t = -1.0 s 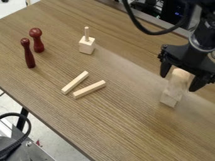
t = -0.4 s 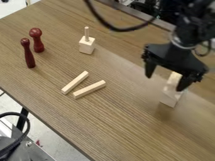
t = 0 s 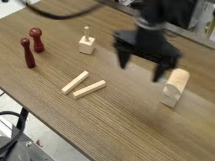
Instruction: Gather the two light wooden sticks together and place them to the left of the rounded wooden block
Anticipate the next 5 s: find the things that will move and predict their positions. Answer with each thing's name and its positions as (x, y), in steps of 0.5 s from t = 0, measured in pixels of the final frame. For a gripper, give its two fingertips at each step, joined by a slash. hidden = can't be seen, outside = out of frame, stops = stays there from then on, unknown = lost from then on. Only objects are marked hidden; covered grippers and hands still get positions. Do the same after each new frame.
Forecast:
light wooden stick: (89, 89) (89, 89) (89, 89) (89, 88) (86, 86) (80, 83) (75, 83) (75, 83) (75, 83) (76, 83) (78, 82)
black robot gripper: (123, 68)/(155, 81) (97, 77)/(118, 97) (81, 80)/(96, 102) (83, 75)/(96, 92) (84, 72)/(92, 81) (86, 74)/(91, 79) (82, 74)/(88, 80) (70, 68)/(86, 78) (68, 72)/(83, 81) (69, 77)/(81, 85) (74, 76)/(84, 83)

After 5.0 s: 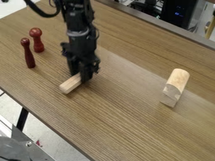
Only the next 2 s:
light wooden stick: (75, 79) (100, 67) (128, 70) (133, 66) (131, 68)
light wooden stick: (78, 82) (104, 69) (132, 72) (137, 69) (136, 71)
black robot gripper: (74, 76)/(84, 83) (99, 64)/(110, 70) (126, 67)/(137, 73) (131, 65)/(142, 70) (129, 65)/(142, 71)

